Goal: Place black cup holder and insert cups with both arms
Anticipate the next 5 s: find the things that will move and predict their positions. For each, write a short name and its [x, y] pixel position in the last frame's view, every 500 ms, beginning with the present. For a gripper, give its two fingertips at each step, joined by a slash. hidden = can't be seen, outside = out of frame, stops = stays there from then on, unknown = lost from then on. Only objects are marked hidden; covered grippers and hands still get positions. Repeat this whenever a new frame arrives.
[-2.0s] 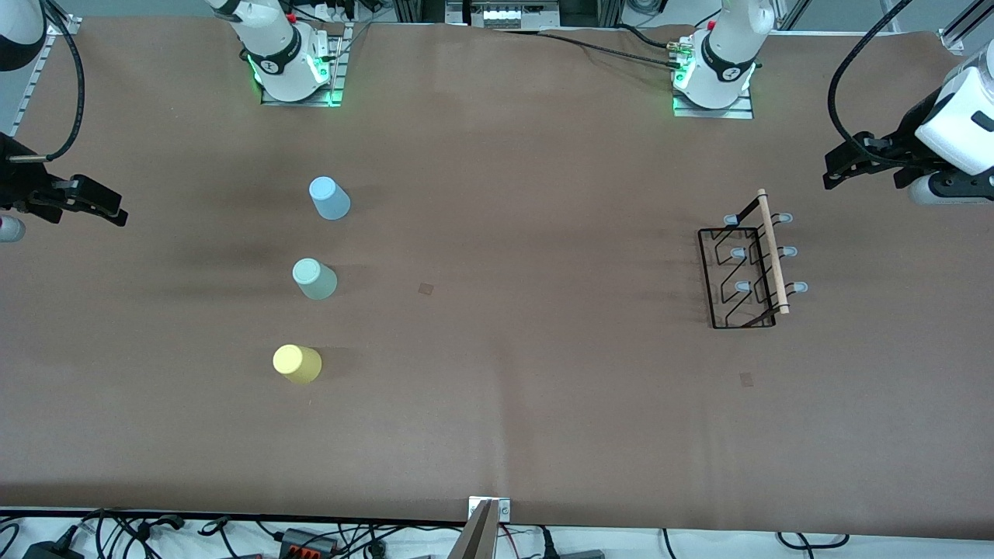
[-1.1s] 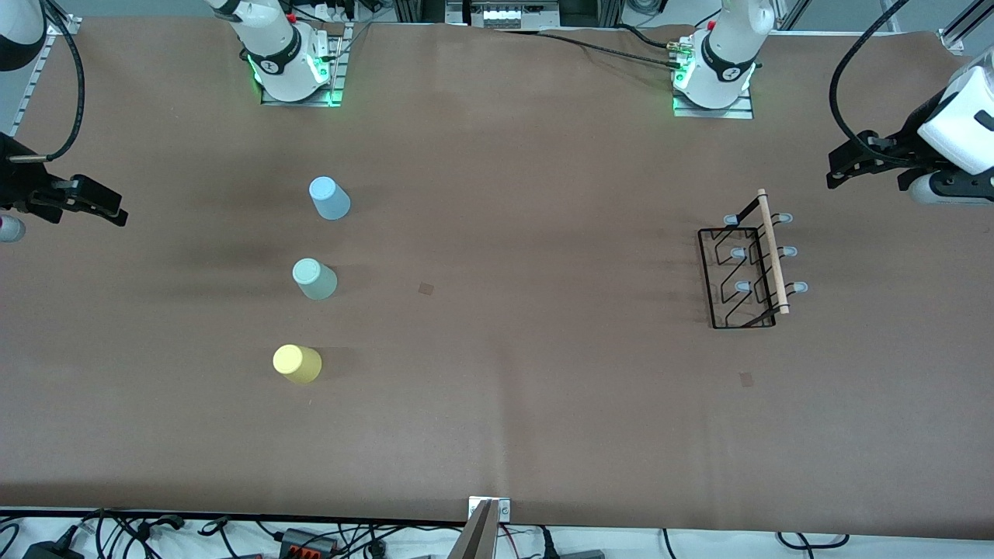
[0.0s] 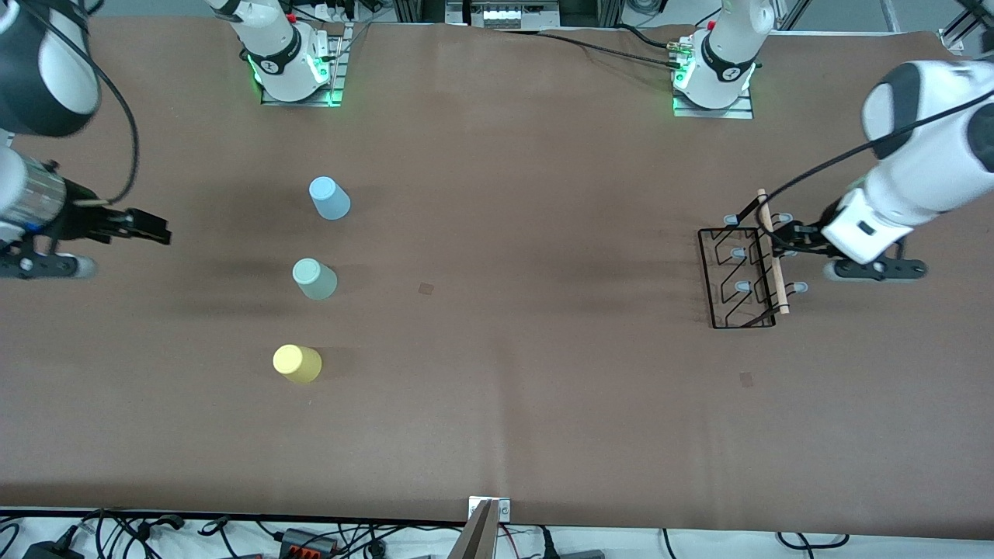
black wire cup holder with wooden handle: [749, 269] [749, 269] [749, 269] [747, 267] [742, 260] [702, 238] [586, 239] [495, 260] [480, 271] stops
pale green cup: [315, 278] [315, 278] [315, 278] [315, 278] [315, 278] [315, 278] [314, 278] [301, 281] [269, 283] [272, 283] [297, 276]
robot's left gripper: [775, 252]/[826, 253] [757, 240]/[801, 240] [752, 241]/[787, 239] [762, 242]/[770, 241] [759, 233]/[767, 233] [714, 207]/[723, 207] [578, 210]/[587, 210] [494, 226]/[502, 226] [472, 244]/[480, 244] [465, 251]/[481, 252] [527, 266]/[579, 260]
robot's right gripper: [112, 239]/[166, 240] [199, 264]/[249, 263] [247, 269]/[294, 268] [269, 266]/[311, 269] [278, 265]/[318, 270] [287, 265]/[327, 272] [289, 266]/[326, 273] [282, 268]/[309, 273] [245, 268]/[275, 274] [248, 269]/[278, 274] [260, 268]/[290, 273]

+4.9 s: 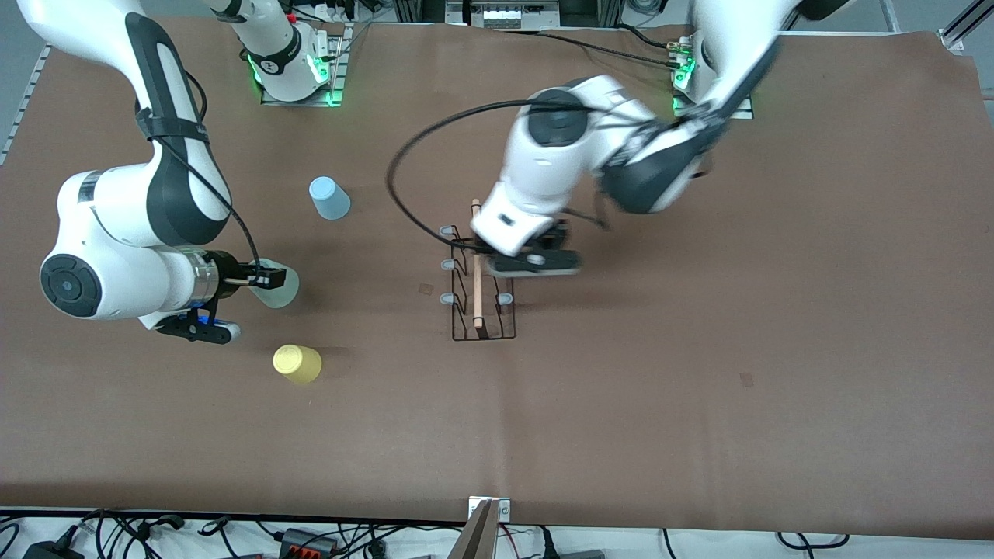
pale green cup: [275, 283] [358, 257] [438, 214] [444, 223] [449, 236] stops
yellow cup: [297, 363] [297, 363] [297, 363] [297, 363] [297, 363] [297, 363] [297, 363] [297, 363] [297, 363] [296, 355] [313, 331]
robot's left gripper: [486, 257]/[529, 256] [668, 265]/[727, 254] [828, 204]/[895, 198] [836, 193]/[904, 188] [838, 193]/[905, 186] [846, 184]/[909, 179] [839, 172]/[901, 168] stops
robot's right gripper: [251, 269]/[281, 274] [338, 242]/[368, 245] [418, 198]/[450, 202] [426, 208]/[456, 212] [425, 211]/[461, 217] [376, 241]/[420, 259] [257, 333]/[300, 349] [255, 354]/[298, 363] [263, 358]/[305, 365] [272, 357]/[302, 360] [283, 330]/[317, 330]

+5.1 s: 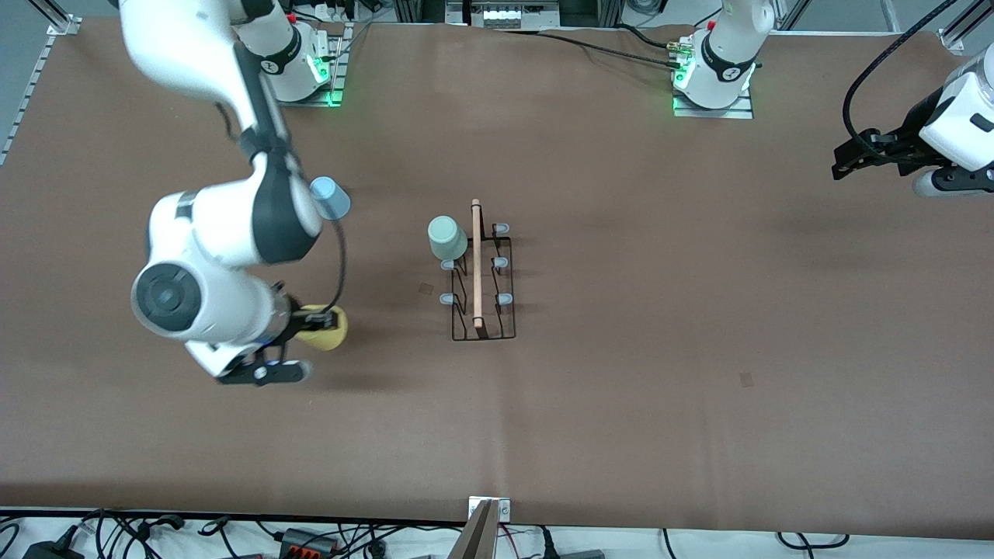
yellow cup: [320, 326] [407, 303] [434, 301] [443, 304] stops
robot's right gripper: [296, 325]/[330, 324] [382, 297]/[416, 298] [409, 293]/[442, 295] [420, 298]/[452, 300] [425, 296]/[462, 300] [358, 292]/[408, 300] [226, 300]/[278, 309] [117, 286]/[174, 298] [43, 248]/[103, 254] [67, 225]/[124, 229] [71, 209]/[128, 211]

